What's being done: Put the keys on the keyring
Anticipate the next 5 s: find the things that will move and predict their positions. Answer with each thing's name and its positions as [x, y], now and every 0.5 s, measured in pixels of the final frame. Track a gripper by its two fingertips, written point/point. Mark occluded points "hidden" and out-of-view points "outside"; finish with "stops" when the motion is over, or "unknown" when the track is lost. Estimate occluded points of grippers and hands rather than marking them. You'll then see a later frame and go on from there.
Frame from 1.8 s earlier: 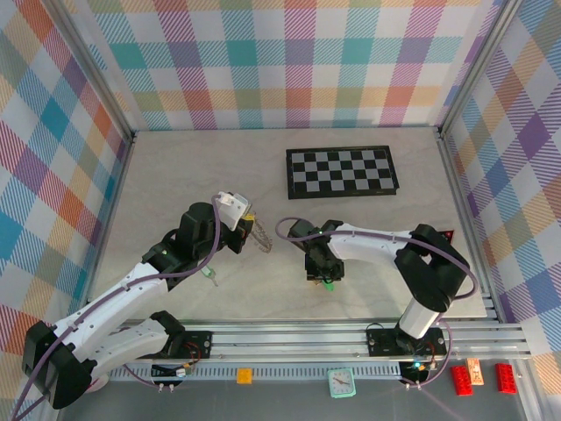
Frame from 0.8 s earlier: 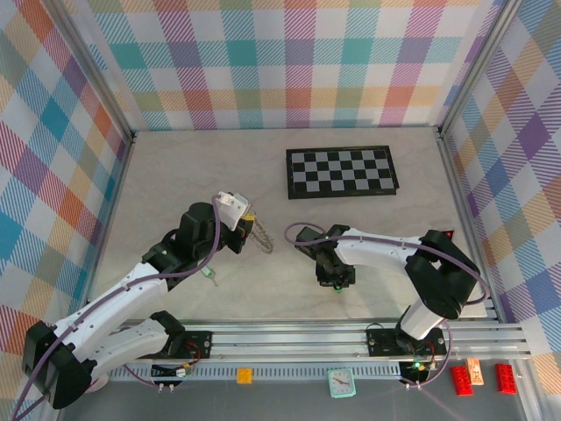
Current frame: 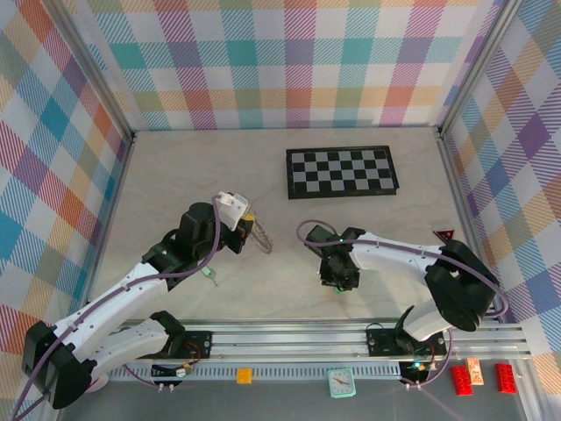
key with green tag: [330, 283] [331, 283] [329, 282] [329, 280] [328, 279] [327, 278] [327, 278] [327, 276] stops
robot's right gripper: [330, 283]/[341, 285] [331, 282]/[339, 284] [332, 278]/[334, 278] [327, 274]/[328, 274] [325, 274]/[336, 275] [322, 273]/[331, 274] [326, 273]/[331, 274] [327, 273]/[330, 274] stops

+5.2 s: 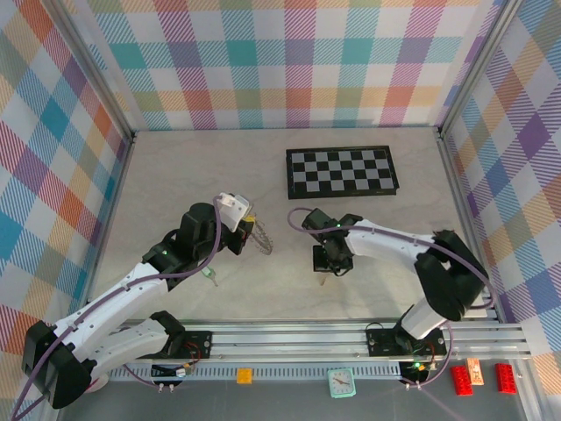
metal keyring holder with small rings: [258, 231] [271, 247] [273, 253] [276, 258] [278, 263] [276, 264] [277, 264] [276, 265] [276, 266] [280, 267] [281, 268]
key with green tag: [326, 272] [310, 247] [303, 253] [295, 258] [288, 262] stops
robot's left gripper: [253, 219]/[253, 219] [268, 238]/[268, 238] [275, 255]/[275, 255] stops
robot's right gripper: [327, 267]/[328, 267] [309, 238]/[309, 238] [299, 244]/[299, 243] [292, 257]/[293, 257] [287, 261]/[287, 260] [283, 258]/[283, 258] [284, 257]/[285, 257] [284, 261]/[284, 261] [294, 256]/[294, 256] [288, 258]/[288, 258] [289, 256]/[289, 256]

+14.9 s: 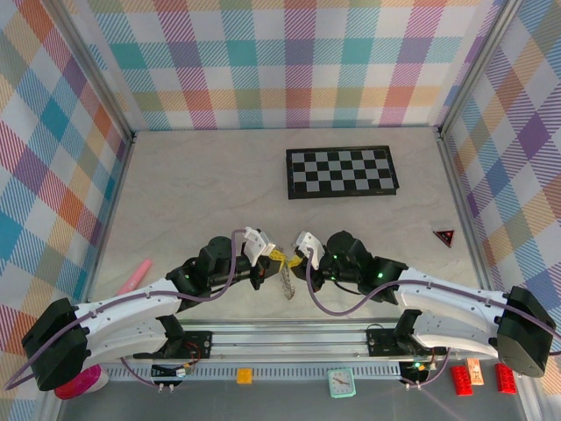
key with green tag: [288, 266] [296, 267] [301, 268] stops
robot's left gripper: [285, 259]/[285, 259] [285, 258]/[285, 258] [287, 257]/[287, 257] [288, 257]/[288, 257] [290, 260]/[290, 260] [291, 262]/[291, 262] [291, 263]/[291, 263] [276, 254]/[281, 268] [278, 262]/[280, 269] [281, 270]/[281, 270] [282, 274]/[282, 274]
robot's right gripper: [288, 265]/[289, 265] [293, 266]/[293, 266] [301, 275]/[301, 274] [300, 269]/[308, 265] [296, 266]/[299, 258] [291, 267]/[293, 261] [291, 267]/[292, 267] [289, 265]/[289, 264] [285, 267]/[285, 266] [285, 270]/[285, 269] [294, 279]/[294, 269]

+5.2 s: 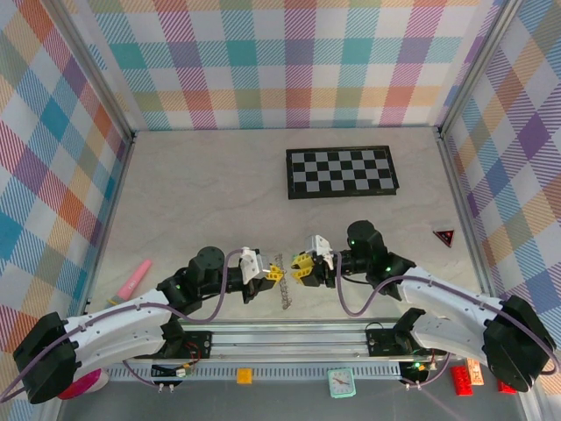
metal keyring holder with small rings: [282, 281] [285, 281] [286, 282] [286, 282] [285, 282] [283, 281] [277, 276] [273, 271] stops
robot's left gripper: [282, 275]/[282, 275] [284, 275]/[284, 275] [284, 271]/[285, 276] [280, 267]/[281, 273] [280, 270]/[282, 275] [281, 272]/[281, 272] [278, 268]/[278, 268] [270, 262]/[270, 262] stops
robot's right gripper: [292, 275]/[292, 267] [288, 274]/[287, 269] [286, 272]/[286, 272] [284, 270]/[284, 269] [283, 273]/[283, 273] [286, 277]/[285, 266] [305, 256]/[314, 251] [305, 270]/[318, 267] [304, 266]/[316, 264] [307, 263]/[312, 262] [315, 258]/[319, 257]

